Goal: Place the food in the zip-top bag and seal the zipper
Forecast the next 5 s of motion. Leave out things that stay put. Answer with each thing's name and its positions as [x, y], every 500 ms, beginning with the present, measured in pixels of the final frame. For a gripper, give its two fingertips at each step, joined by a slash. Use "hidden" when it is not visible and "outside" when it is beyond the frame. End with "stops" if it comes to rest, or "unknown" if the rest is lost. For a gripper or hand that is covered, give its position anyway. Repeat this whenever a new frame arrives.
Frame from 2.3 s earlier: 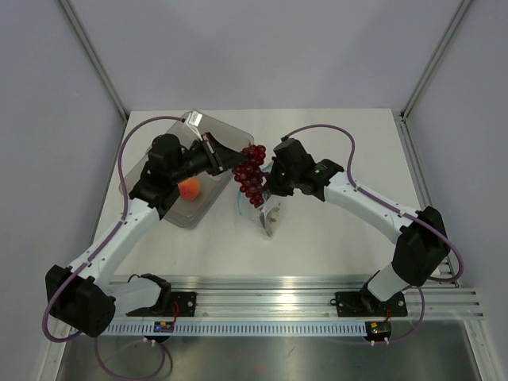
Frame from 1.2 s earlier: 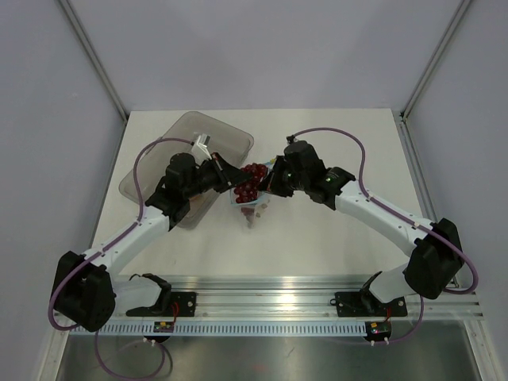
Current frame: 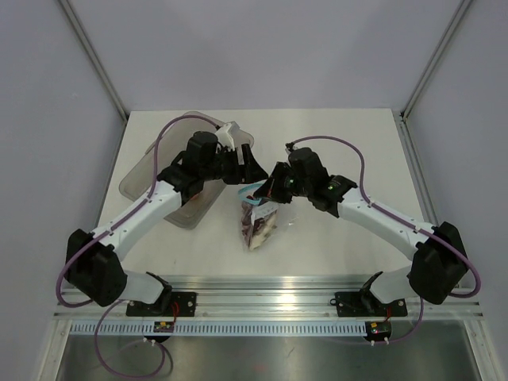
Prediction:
red grape bunch: [252, 216] [252, 209] [259, 214] [255, 212] [255, 212] [256, 212] [258, 210] [252, 198] [259, 205] [264, 213] [263, 213]
clear zip-top bag with blue zipper: [260, 214] [255, 209] [264, 213] [260, 211] [260, 211] [260, 211] [261, 208] [256, 195] [261, 201] [265, 207] [265, 208]
grey and cream toy fish: [263, 224] [265, 218] [272, 224] [268, 221] [268, 221] [268, 220] [266, 213] [262, 200] [268, 209] [275, 217] [274, 218]
robot's left gripper: [251, 176]/[268, 175] [225, 179]/[244, 177] [233, 203]/[248, 200] [245, 201]/[251, 199] [248, 198]/[250, 198] [246, 194]/[247, 194] [244, 181]/[244, 181] [246, 181]/[246, 181] [252, 197]/[252, 197] [236, 157]/[253, 165] [245, 178]/[258, 188]
robot's right gripper: [255, 194]/[255, 194] [258, 197]/[258, 197] [260, 198]/[260, 198] [259, 199]/[259, 199] [259, 201]/[259, 201] [263, 202]/[263, 202] [273, 187]/[273, 187] [274, 192]/[274, 192] [278, 211]/[278, 211] [271, 195]/[271, 195] [270, 195]/[270, 195]

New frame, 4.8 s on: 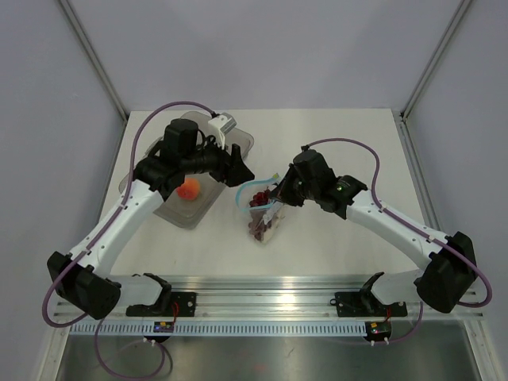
red grape bunch: [260, 213] [270, 215] [268, 214] [265, 214] [268, 215] [268, 216] [267, 217] [254, 214] [240, 211] [239, 213] [244, 215]
orange peach: [188, 189] hidden hidden [188, 189] [188, 189] [188, 187] [186, 176] [199, 171] [216, 181] [225, 188] [230, 191]
clear zip-top bag with blue zipper: [262, 207] [271, 210] [269, 210] [266, 209] [268, 210] [269, 212] [267, 212] [253, 208] [240, 205] [241, 206] [246, 208]
grey and cream toy fish: [271, 217] [280, 221] [279, 219] [278, 218] [279, 220] [280, 221] [278, 221] [265, 216] [253, 213] [253, 215] [258, 218]
robot's left gripper: [240, 166]/[254, 175] [257, 194]/[268, 204] [256, 194]/[268, 203] [188, 175]/[214, 171] [171, 189]/[197, 180] [175, 192]/[196, 184] [175, 177]/[198, 169] [184, 176]/[207, 170] [208, 187]/[226, 182] [218, 191]/[233, 185] [224, 197]/[238, 190]
robot's right gripper: [270, 195]/[270, 195] [270, 196]/[270, 196] [271, 197]/[271, 197] [273, 197]/[273, 197] [274, 198]/[274, 198] [274, 198]/[274, 198] [272, 199]/[272, 199] [246, 188]/[246, 188] [232, 189]/[232, 189] [237, 192]/[237, 192] [239, 190]/[239, 190]

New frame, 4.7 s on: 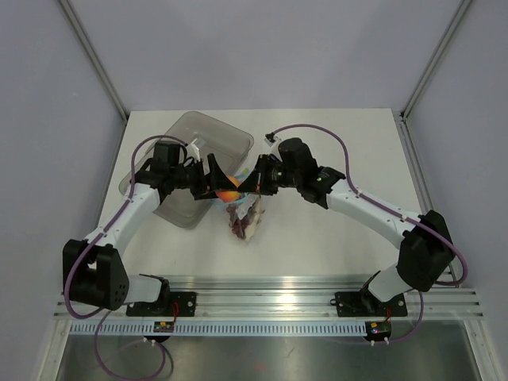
red grape bunch: [240, 214] [248, 216] [244, 209] [233, 201] [218, 200] [216, 195] [215, 193] [214, 193] [217, 195] stops
orange peach: [228, 189] [232, 192] [224, 188] [215, 181] [210, 171] [206, 166] [202, 163] [200, 163] [201, 164] [206, 167] [206, 168]
clear zip-top bag with blue zipper: [242, 206] [249, 209] [243, 202] [233, 194] [221, 191] [220, 187] [219, 184] [218, 184] [219, 185] [222, 188] [221, 191]
grey and cream toy fish: [253, 217] [262, 219] [257, 212] [246, 202] [232, 203] [229, 200] [228, 197] [227, 197] [230, 198] [231, 202] [228, 205]
robot's left gripper: [221, 194]/[236, 188] [227, 200]/[241, 193] [225, 194]/[242, 187] [213, 181]/[233, 176] [204, 168]/[226, 162] [198, 162]/[220, 155] [189, 159]/[211, 151] [180, 155]/[203, 146] [175, 165]/[189, 155] [187, 164]/[197, 156] [193, 167]/[201, 160]
robot's right gripper: [239, 190]/[239, 190] [239, 190]/[239, 190] [239, 186]/[239, 186] [228, 178]/[228, 178] [217, 170]/[217, 170] [214, 165]/[214, 165] [212, 164]/[212, 164] [212, 163]/[212, 163] [212, 165]/[212, 165] [211, 166]/[211, 166] [203, 166]/[203, 166]

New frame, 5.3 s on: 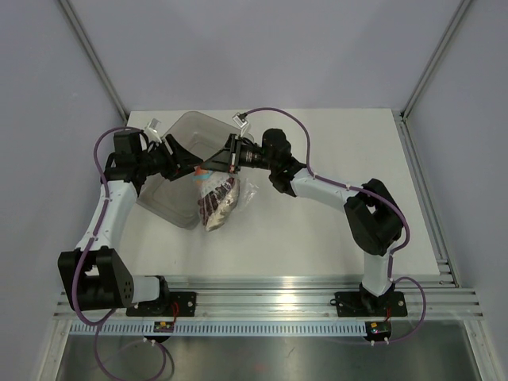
red grape bunch: [214, 198] [211, 196] [209, 201] [210, 197] [210, 198] [211, 200] [211, 201] [210, 198] [213, 199] [217, 200] [237, 204]
orange peach: [206, 167] [201, 166] [195, 171] [195, 168] [195, 168] [195, 172] [196, 173] [196, 170] [208, 173] [224, 179] [252, 188]
clear zip-top bag with blue zipper: [219, 193] [217, 188] [213, 192] [213, 188] [213, 188] [214, 191] [213, 192] [213, 189] [214, 189] [218, 191] [243, 198]
grey and cream toy fish: [225, 206] [223, 201] [221, 205] [222, 201] [223, 202] [224, 204] [224, 205] [223, 203] [225, 202] [227, 201] [245, 204]
robot's left gripper: [195, 168]/[203, 161] [190, 167]/[203, 157] [183, 160]/[198, 150] [165, 163]/[178, 152] [170, 179]/[177, 168] [181, 174]/[186, 165] [188, 175]/[190, 170] [191, 173]/[191, 172] [192, 172]/[192, 172] [197, 172]/[198, 172] [231, 184]/[231, 183]
robot's right gripper: [201, 166]/[201, 166] [201, 166]/[201, 166] [203, 172]/[203, 172] [203, 170]/[203, 170] [204, 170]/[204, 170] [203, 171]/[203, 171] [200, 170]/[200, 170] [200, 169]/[200, 169] [208, 178]/[208, 178] [234, 186]/[234, 186] [265, 199]/[265, 199]

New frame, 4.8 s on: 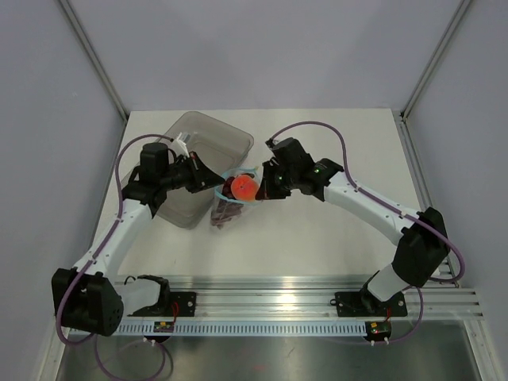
red grape bunch: [228, 202] [258, 209] [266, 211] [268, 212] [273, 205] [271, 213] [271, 212] [271, 212] [273, 213] [273, 213] [277, 210]
orange peach: [245, 187] [268, 188] [280, 196] [286, 199] [291, 192] [293, 202] [294, 203] [295, 204] [298, 204] stops
clear zip-top bag with blue zipper: [234, 197] [263, 199] [269, 205] [272, 208] [278, 200] [277, 209] [278, 209] [279, 209] [282, 210] [280, 211] [285, 208]
grey and cream toy fish: [235, 202] [266, 209] [271, 213] [273, 216] [278, 210] [277, 216] [277, 214] [278, 212] [280, 212] stops
robot's left gripper: [224, 180]/[224, 180] [253, 184]/[253, 184] [258, 187]/[259, 187] [265, 192]/[265, 192] [270, 182]/[270, 182] [274, 191]/[274, 191] [277, 192]/[277, 192] stops
robot's right gripper: [257, 197]/[257, 197] [276, 195]/[276, 195] [289, 203]/[289, 203] [293, 210]/[293, 210] [297, 199]/[297, 199] [301, 212]/[301, 212] [302, 210]/[305, 211] [304, 212]/[309, 213] [314, 211]/[322, 213] [314, 209]/[314, 209] [313, 204]/[313, 204]

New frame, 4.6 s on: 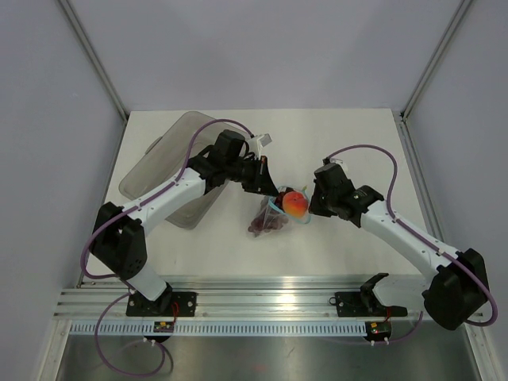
red grape bunch: [271, 213] [279, 209] [275, 210] [272, 212] [280, 215] [311, 233] [303, 231] [295, 225] [289, 217] [285, 210] [282, 208]
orange peach: [295, 204] [301, 201] [299, 202] [296, 203] [298, 195] [301, 209] [301, 202] [303, 198] [305, 196] stops
clear zip-top bag with blue zipper: [279, 210] [287, 206] [284, 208] [281, 209] [288, 205] [308, 225] [302, 222] [298, 216] [294, 209] [292, 204] [289, 204]
grey and cream toy fish: [279, 211] [285, 209] [282, 209] [280, 210] [284, 210] [310, 229] [305, 227] [298, 223] [291, 217] [287, 213] [288, 219]
robot's left gripper: [278, 194]/[279, 194] [279, 190]/[279, 190] [281, 191]/[281, 191] [281, 192]/[281, 192] [287, 197]/[288, 197] [306, 219]/[306, 219] [304, 213]/[304, 213] [304, 211]/[305, 211] [299, 209]/[300, 209] [295, 195]/[297, 195] [282, 181]/[294, 189]
robot's right gripper: [311, 208]/[311, 208] [315, 204]/[315, 204] [311, 216]/[316, 218] [309, 213]/[309, 213] [313, 200]/[313, 200] [309, 202]/[309, 202] [310, 205]/[310, 205] [304, 206]/[304, 206] [305, 207]/[305, 207] [302, 204]/[302, 204] [298, 198]/[298, 198]

